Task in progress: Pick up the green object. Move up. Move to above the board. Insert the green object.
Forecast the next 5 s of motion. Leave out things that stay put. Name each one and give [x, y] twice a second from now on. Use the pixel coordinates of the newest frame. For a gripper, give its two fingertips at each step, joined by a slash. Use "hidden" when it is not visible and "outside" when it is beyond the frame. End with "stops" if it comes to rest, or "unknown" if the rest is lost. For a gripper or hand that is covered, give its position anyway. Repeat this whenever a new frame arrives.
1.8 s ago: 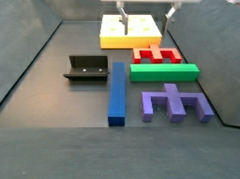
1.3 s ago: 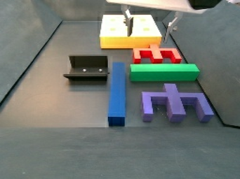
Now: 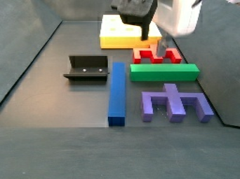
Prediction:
green rectangular bar: [164, 72] [164, 72] [164, 72] [164, 72] [164, 72] [165, 72] [165, 72] [167, 63] [170, 49] [174, 35] hidden
gripper: [143, 39]/[158, 54] [159, 50]/[169, 66] [159, 57]/[166, 73] [158, 62]/[164, 79] [159, 65]/[165, 82] [165, 69]/[167, 77] [164, 69]/[168, 76] [165, 67]/[168, 75] [164, 66]/[167, 73] [168, 49]/[172, 56] outside

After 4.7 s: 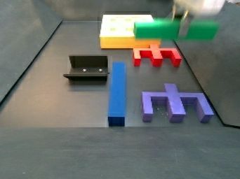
green rectangular bar: [175, 30] hidden hidden hidden hidden hidden hidden hidden [138, 1] [138, 8] [138, 15]
gripper: [175, 27]/[180, 33] outside outside outside outside outside outside outside outside [130, 6]/[139, 6] [131, 16]/[140, 15]

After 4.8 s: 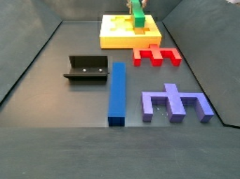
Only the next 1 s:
green rectangular bar: [138, 13] [138, 19] [139, 24]
gripper: [131, 12]/[140, 12] [131, 17]/[140, 16] [133, 20]/[141, 20]

